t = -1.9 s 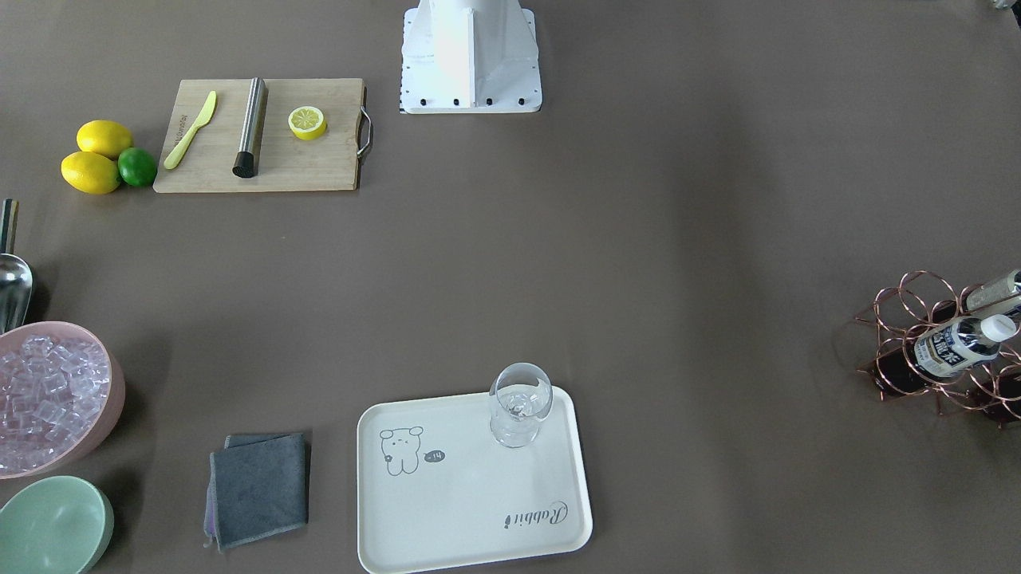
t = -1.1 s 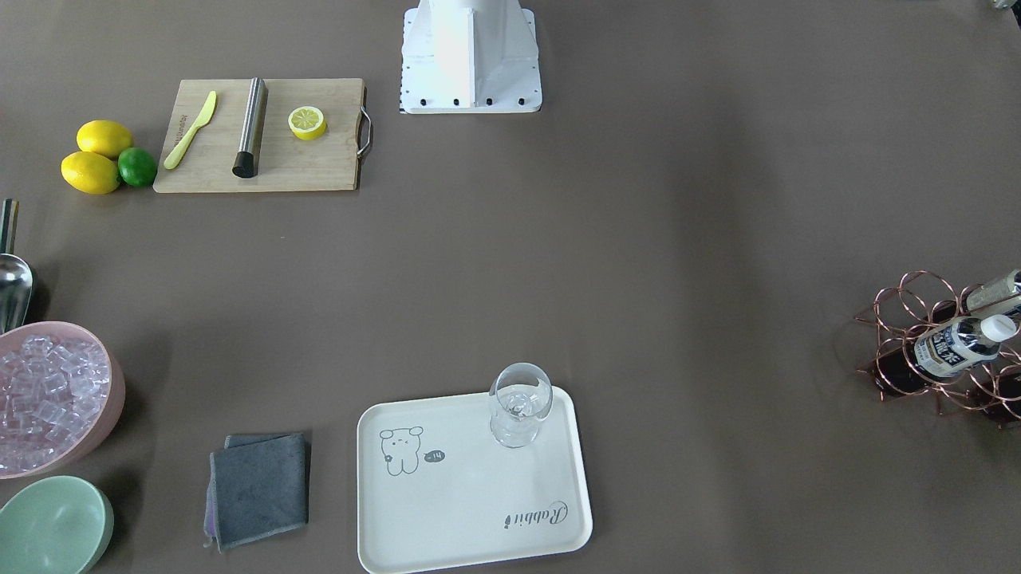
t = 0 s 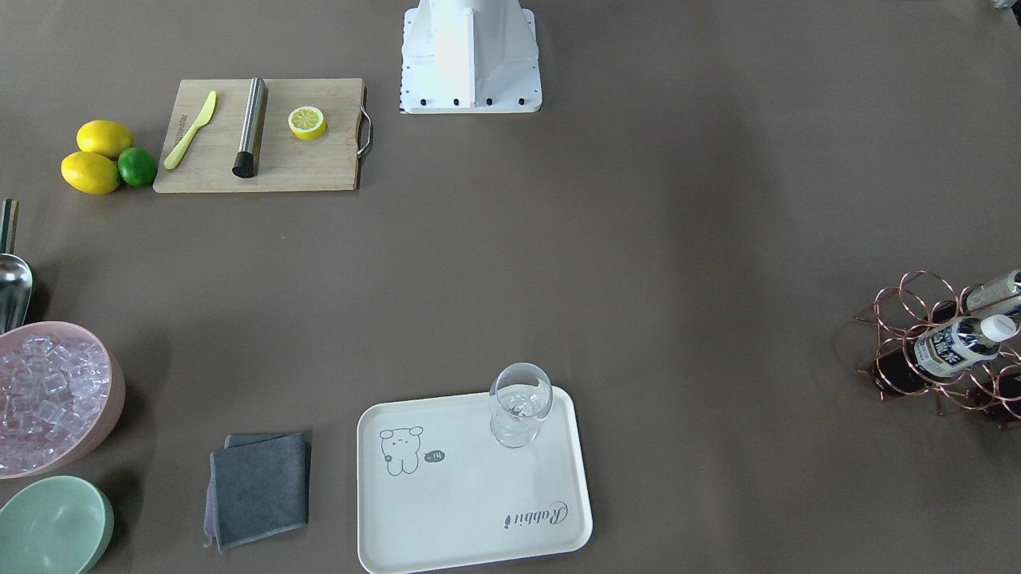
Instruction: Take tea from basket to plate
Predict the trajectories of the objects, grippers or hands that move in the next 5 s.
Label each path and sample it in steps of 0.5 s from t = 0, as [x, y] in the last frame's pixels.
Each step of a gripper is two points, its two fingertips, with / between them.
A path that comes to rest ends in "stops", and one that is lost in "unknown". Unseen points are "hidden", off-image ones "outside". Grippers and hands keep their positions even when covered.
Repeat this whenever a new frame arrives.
robot's right gripper: outside outside outside outside outside outside [65, 269]/outside [118, 266]/[40, 305] [167, 256]/[93, 300] [195, 247]/[126, 294] [220, 233]/[157, 283]

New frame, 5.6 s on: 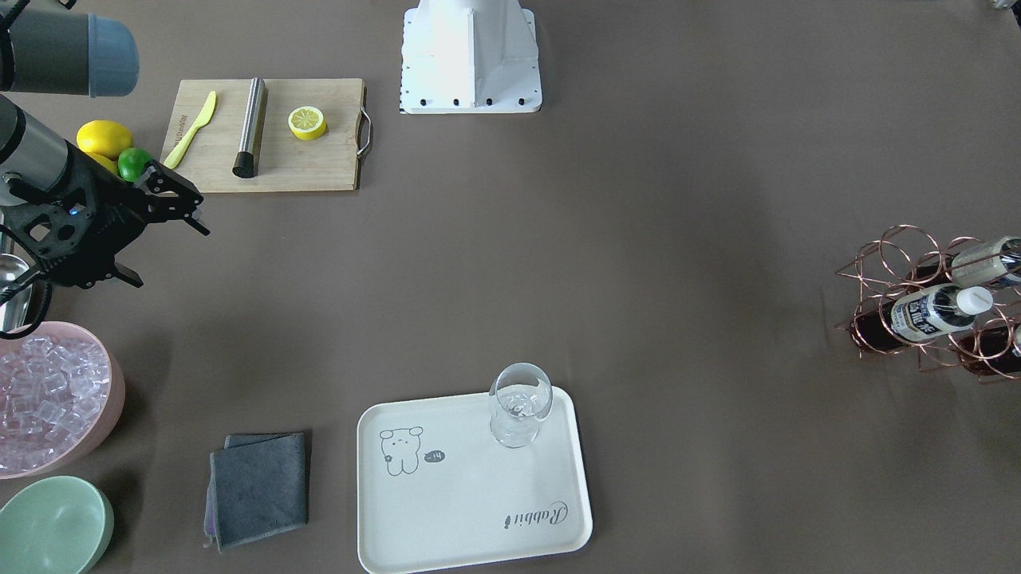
copper wire basket: [948, 303] [899, 293] [812, 267] [724, 240] [674, 238] [633, 242] [593, 244] [556, 229] [519, 213] [500, 206] [506, 209]
white-capped tea bottle: [921, 317] [864, 313] [768, 289] [672, 265] [621, 266] [583, 274] [545, 279] [505, 262] [465, 246] [445, 237] [453, 241]
white-capped tea bottle: [978, 266] [924, 257] [830, 231] [736, 205] [682, 202] [641, 206] [600, 208] [563, 193] [526, 179] [505, 172] [508, 175]
white-capped tea bottle: [1013, 346] [974, 335] [887, 303] [799, 272] [749, 265] [709, 266] [670, 265] [630, 252] [590, 239] [568, 230] [574, 228]
robot's left gripper: outside outside [942, 197]/[949, 214] [815, 162]/[819, 178] [749, 149]/[754, 165] [677, 156]/[682, 173] [621, 161]/[625, 177] [571, 169]/[574, 186] [526, 145]/[528, 162] [517, 141]/[519, 157] [524, 148]/[526, 164]

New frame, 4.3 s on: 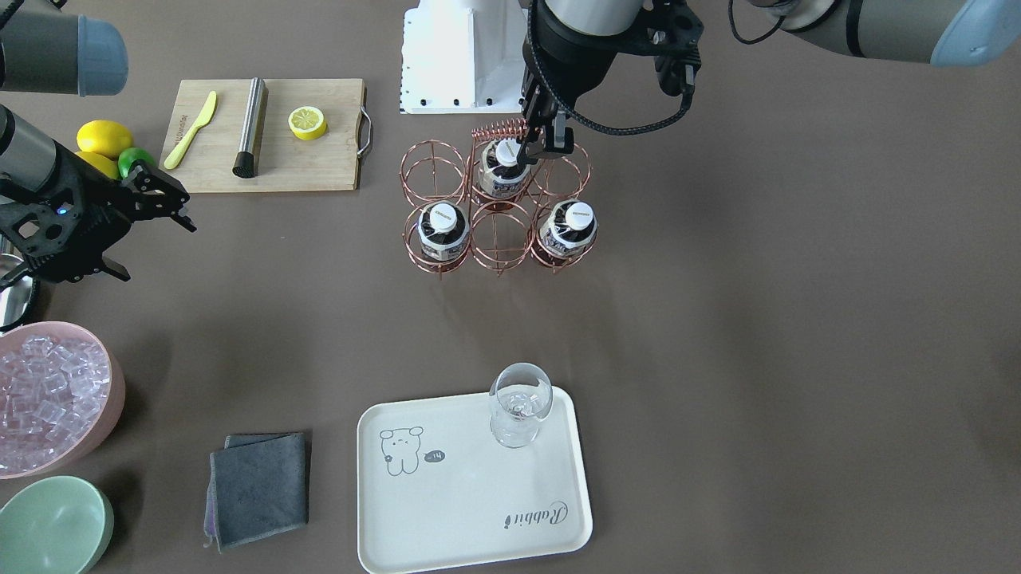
copper wire basket: [498, 204] [504, 208] [508, 212] [502, 221] [499, 229] [504, 232] [510, 235] stops
white-capped tea bottle: [442, 236] [450, 239] [455, 243] [447, 249] [442, 255] [448, 260] [455, 264] stops
white-capped tea bottle: [504, 171] [507, 174] [508, 178] [503, 187] [501, 196] [506, 200] [511, 204] stops
white-capped tea bottle: [566, 231] [571, 229] [575, 228] [568, 241] [565, 251] [570, 253] [575, 255] stops
robot's left gripper: [520, 142]/[522, 158] [522, 146]/[524, 162] [522, 148]/[524, 164] [522, 134]/[524, 150] [521, 161]/[523, 177] [517, 176]/[519, 190] [515, 165]/[516, 180] [515, 160]/[517, 176] [518, 159]/[519, 174] stops
robot's right gripper: [192, 228]/[132, 273] [191, 228]/[131, 273] [189, 229]/[129, 272] [188, 228]/[128, 272] [187, 230]/[127, 273] [185, 230]/[123, 275] [196, 222]/[129, 268] [233, 235]/[164, 287] [363, 217]/[305, 270] [463, 212]/[412, 266] [470, 207]/[425, 260]

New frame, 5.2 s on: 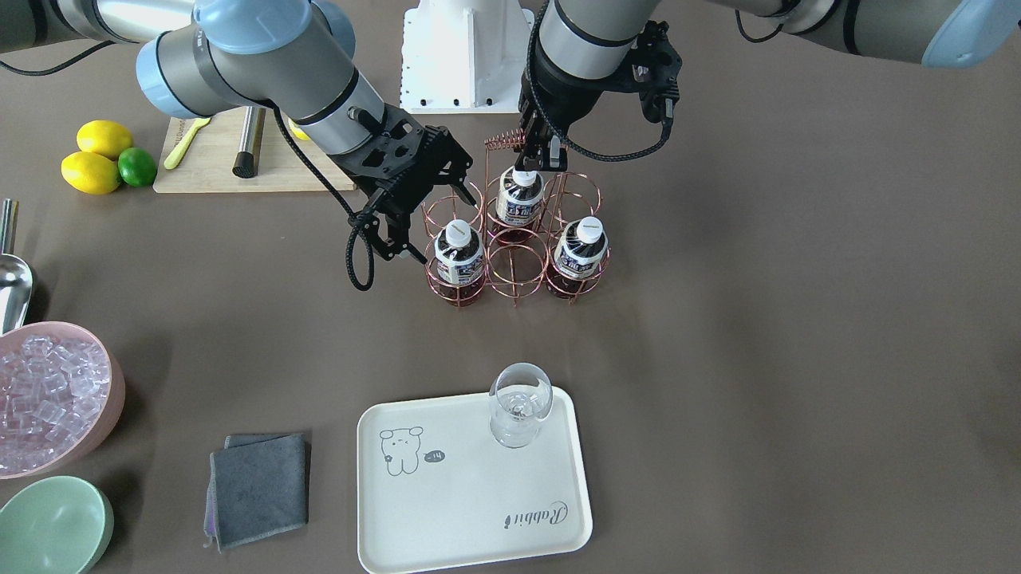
white-capped tea bottle: [459, 260] [461, 258] [462, 258] [462, 257] [463, 257] [463, 257] [463, 247] [458, 236] [452, 225] [431, 223] [406, 255]
robot's right gripper: [473, 205]/[429, 257] [469, 210]/[431, 255] [467, 220]/[442, 250] [468, 225]/[445, 252] [471, 226]/[450, 250] [469, 225]/[453, 244] [471, 214]/[456, 234] [472, 199]/[457, 220] [454, 184]/[439, 206] [422, 174]/[405, 199] [370, 204]/[348, 231]

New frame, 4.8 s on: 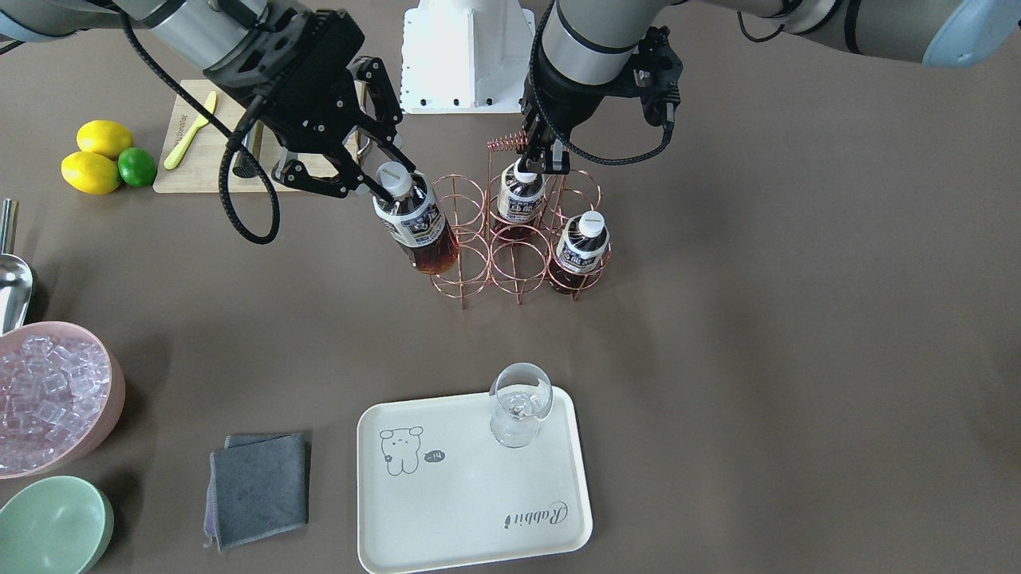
copper wire basket: [518, 230] [523, 241] [527, 252] [545, 257] [592, 250] [656, 248] [742, 255] [828, 261] [872, 269] [902, 276] [922, 295]
white-capped tea bottle: [416, 222] [385, 320] [355, 419] [346, 487] [384, 491] [408, 491] [415, 488] [421, 485] stops
white-capped tea bottle: [518, 196] [524, 209] [530, 221] [550, 227] [599, 220] [665, 218] [752, 225] [840, 233] [886, 241] [918, 249] [941, 266]
white-capped tea bottle: [579, 250] [588, 263] [597, 276] [619, 284] [669, 278] [734, 279] [817, 290] [901, 300] [942, 310] [968, 319] [988, 335]
robot's left gripper: [525, 155]/[527, 170] [529, 156]/[531, 171] [567, 161]/[570, 177] [632, 147]/[636, 164] [717, 147]/[721, 164] [850, 158]/[853, 175] [954, 168]/[955, 185] [1019, 178]/[1019, 195] outside outside outside
robot's right gripper: [393, 181]/[373, 208] [332, 301]/[306, 328] [330, 452]/[299, 480] [391, 476]/[363, 499] [413, 475]/[386, 496] [427, 469]/[401, 489] [427, 467]/[401, 486] [425, 466]/[399, 485] [425, 464]/[399, 483] [426, 452]/[395, 476] [439, 424]/[371, 477]

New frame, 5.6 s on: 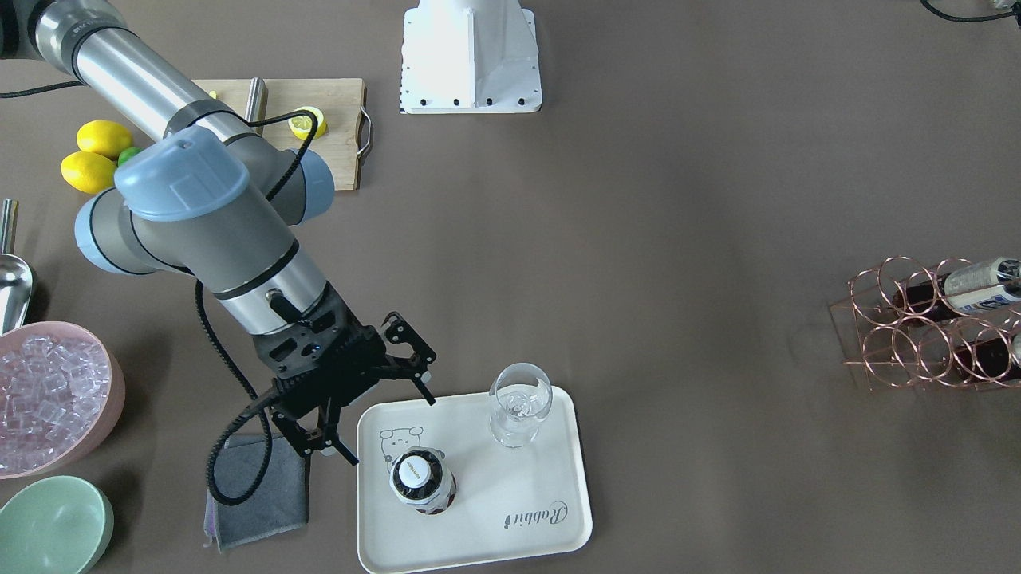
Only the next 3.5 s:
copper wire basket: [944, 320] [943, 350] [941, 380] stops
white-capped tea bottle: [968, 289] [962, 313] [955, 338] stops
white-capped tea bottle: [1011, 356] [1010, 381] [1008, 406] stops
robot's left gripper: outside outside outside outside outside [1012, 123]/[992, 185] outside/[1019, 149] outside
robot's right gripper: [352, 380]/[279, 435] [228, 334]/[144, 385] [35, 285]/outside outside outside stops

